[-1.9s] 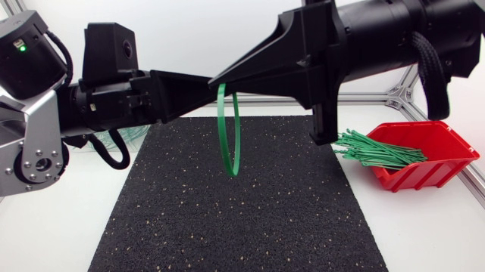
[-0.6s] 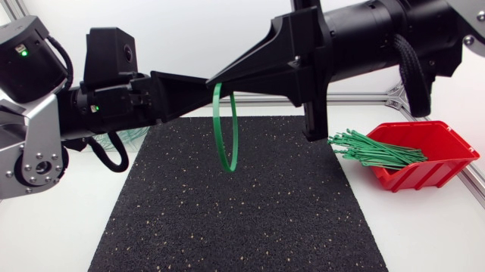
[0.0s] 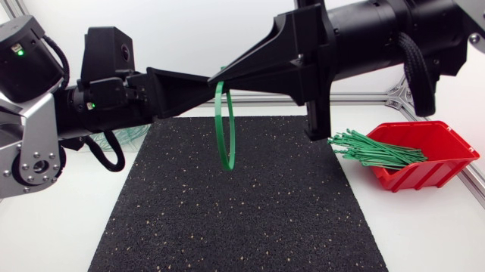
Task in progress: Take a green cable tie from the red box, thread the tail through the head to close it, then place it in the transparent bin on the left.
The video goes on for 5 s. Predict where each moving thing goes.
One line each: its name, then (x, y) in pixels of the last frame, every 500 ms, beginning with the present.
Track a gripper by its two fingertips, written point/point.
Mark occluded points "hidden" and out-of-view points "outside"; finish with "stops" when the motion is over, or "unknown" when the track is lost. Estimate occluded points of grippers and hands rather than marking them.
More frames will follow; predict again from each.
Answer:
green cable tie: (225, 120) (226, 122) (227, 122) (230, 120) (228, 122) (227, 122) (229, 119) (228, 114) (228, 109) (225, 110) (222, 116)
robot's right gripper: (204, 82)/(204, 82) (204, 82)/(204, 82) (205, 80)/(205, 80) (210, 83)/(210, 83) (203, 89)/(203, 89) (204, 89)/(204, 89) (208, 86)/(208, 86) (209, 75)/(209, 75) (210, 64)/(210, 64) (202, 84)/(202, 84) (191, 91)/(191, 91)

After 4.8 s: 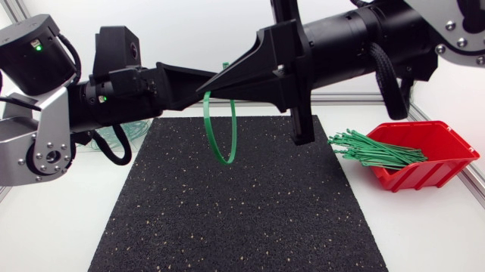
green cable tie: (221, 116) (222, 115) (223, 114) (224, 113) (224, 114) (225, 113) (224, 111) (220, 104) (220, 101) (222, 100) (224, 98)
robot's right gripper: (192, 93)/(192, 93) (196, 83)/(196, 83) (197, 81)/(197, 81) (201, 79)/(201, 79) (201, 77)/(201, 77) (203, 75)/(203, 75) (202, 77)/(202, 77) (202, 62)/(202, 62) (200, 60)/(201, 64) (198, 43)/(205, 68) (202, 39)/(210, 69)

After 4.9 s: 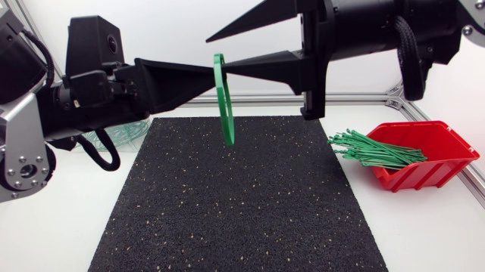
green cable tie: (224, 98) (224, 98) (224, 98) (225, 98) (225, 98) (227, 98) (227, 100) (226, 94) (228, 97) (230, 102) (204, 78)
robot's left gripper: (227, 76)/(227, 76) (227, 76)/(227, 76) (227, 76)/(227, 76) (229, 77)/(229, 77) (229, 77)/(229, 77) (229, 77)/(229, 77) (230, 79)/(230, 79) (230, 81)/(230, 81) (230, 84)/(230, 84) (233, 85)/(233, 85) (213, 73)/(213, 73)
robot's right gripper: (201, 39)/(209, 69) (220, 34)/(226, 64) (230, 43)/(235, 69) (215, 42)/(222, 68) (207, 47)/(214, 73) (209, 58)/(212, 69) (213, 63)/(213, 64) (212, 69)/(212, 69) (214, 85)/(214, 85) (219, 70)/(231, 101) (250, 81)/(277, 113)

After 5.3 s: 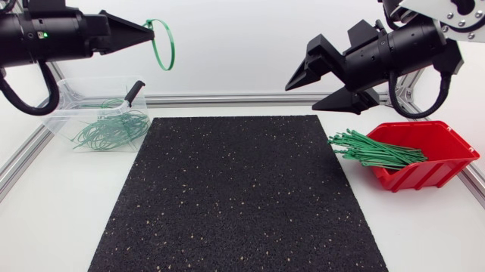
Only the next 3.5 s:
green cable tie: (161, 44) (118, 51) (87, 69) (102, 124) (105, 131) stops
robot's left gripper: (155, 36)/(155, 36) (98, 42)/(98, 42) (75, 57)/(75, 58) (69, 75)/(98, 85) (43, 40)/(87, 55) (31, 60)/(81, 76) (41, 103)/(92, 115) (41, 134)/(92, 141)
robot's right gripper: (282, 88)/(311, 109) (324, 81)/(359, 90) (345, 74)/(385, 79) (352, 75)/(393, 80) (387, 78)/(431, 83) (399, 108)/(444, 113) (399, 138)/(444, 141) (390, 154)/(434, 157)

